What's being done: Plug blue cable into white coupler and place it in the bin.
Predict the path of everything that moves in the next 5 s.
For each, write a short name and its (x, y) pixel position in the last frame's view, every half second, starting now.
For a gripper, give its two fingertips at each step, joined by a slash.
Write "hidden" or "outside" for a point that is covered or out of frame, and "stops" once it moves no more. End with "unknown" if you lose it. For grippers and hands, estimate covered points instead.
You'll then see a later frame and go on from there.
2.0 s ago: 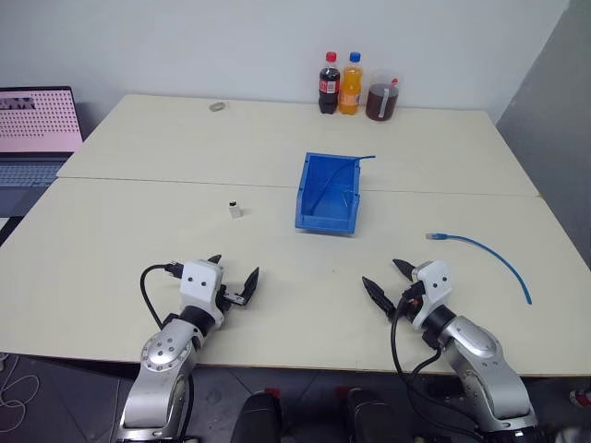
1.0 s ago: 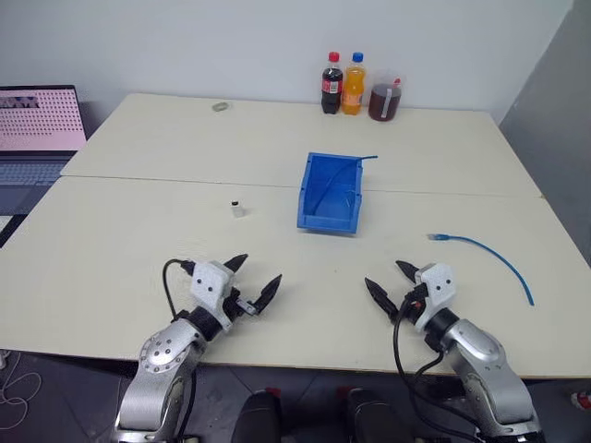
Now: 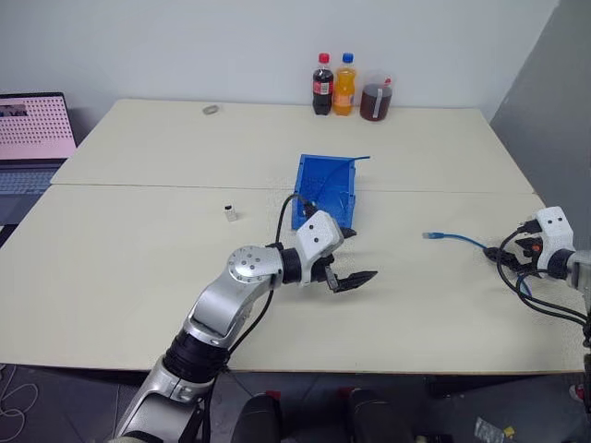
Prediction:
blue network cable: (489, 250) (487, 250) (466, 251) (393, 258) (348, 262) (348, 260) (348, 258) (348, 258) (350, 262) (401, 242) (412, 246)
left gripper: (357, 234)/(379, 272) (357, 241)/(376, 281) (337, 252)/(355, 291) (283, 269)/(300, 304) (251, 276)/(268, 308) (268, 265)/(285, 296) (284, 255)/(302, 283) (290, 263)/(295, 272) (292, 272)/(295, 278) (323, 259)/(327, 266) (323, 264)/(327, 271)
right gripper: (492, 246)/(483, 251) (486, 250)/(482, 254) (470, 253)/(467, 256) (396, 256)/(392, 260) (349, 259)/(346, 266) (351, 266)/(345, 288) (353, 272)/(344, 309) (352, 266)/(341, 302) (351, 263)/(334, 299) (344, 271)/(324, 297) (336, 247)/(323, 264)

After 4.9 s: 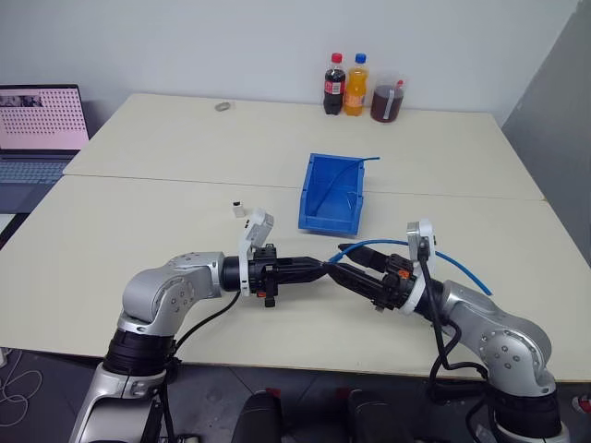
blue network cable: (412, 246) (413, 246) (411, 245) (404, 245) (406, 241) (407, 237) (406, 237) (406, 237) (408, 239) (428, 255) (432, 259)
white coupler: (236, 209) (236, 209) (236, 209) (236, 209) (236, 209) (236, 209) hidden hidden hidden (316, 272) (325, 284)
left gripper: (323, 263)/(327, 270) (323, 266)/(328, 272) (324, 268)/(328, 275) (306, 263)/(314, 280) (243, 242)/(275, 253) (214, 221)/(259, 225) (216, 212)/(260, 215) (225, 210)/(255, 211) (232, 211)/(250, 212) (281, 244)/(294, 255) (323, 276)/(332, 294)
right gripper: (338, 246)/(323, 265) (327, 255)/(322, 262) (326, 257)/(323, 261) (321, 259)/(319, 264) (325, 251)/(323, 256) (328, 245)/(326, 250) (328, 245)/(326, 250) (328, 246)/(326, 250) (329, 247)/(327, 252) (341, 265)/(339, 271) (344, 271)/(341, 278)

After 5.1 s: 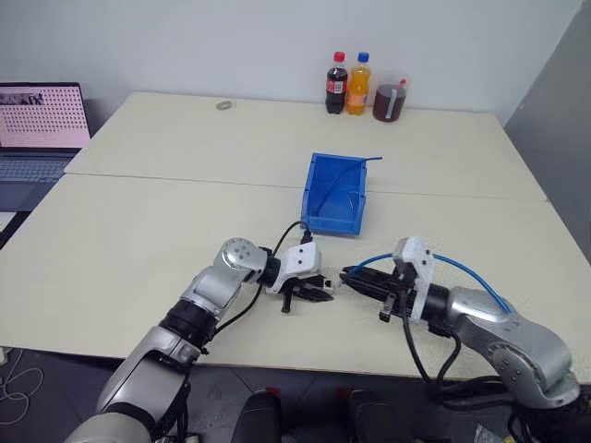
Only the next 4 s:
blue network cable: (429, 258) (399, 253) (401, 255) (393, 252) (388, 252) (392, 255) (424, 224) (390, 140) (380, 132)
white coupler: (328, 288) (328, 289) (328, 289) (327, 290) (326, 292) (328, 294) (343, 269) (331, 184) (347, 191)
left gripper: (326, 279)/(334, 298) (327, 280)/(335, 299) (327, 280)/(335, 299) (326, 280)/(334, 300) (324, 283)/(332, 303) (321, 280)/(325, 308) (288, 223)/(305, 259) (278, 196)/(301, 229) (272, 201)/(295, 233)
right gripper: (343, 269)/(339, 276) (326, 269)/(324, 278) (328, 271)/(326, 281) (326, 274)/(324, 284) (325, 278)/(323, 287) (327, 280)/(326, 289) (344, 247)/(342, 257) (333, 167)/(331, 173) (394, 180)/(384, 204)

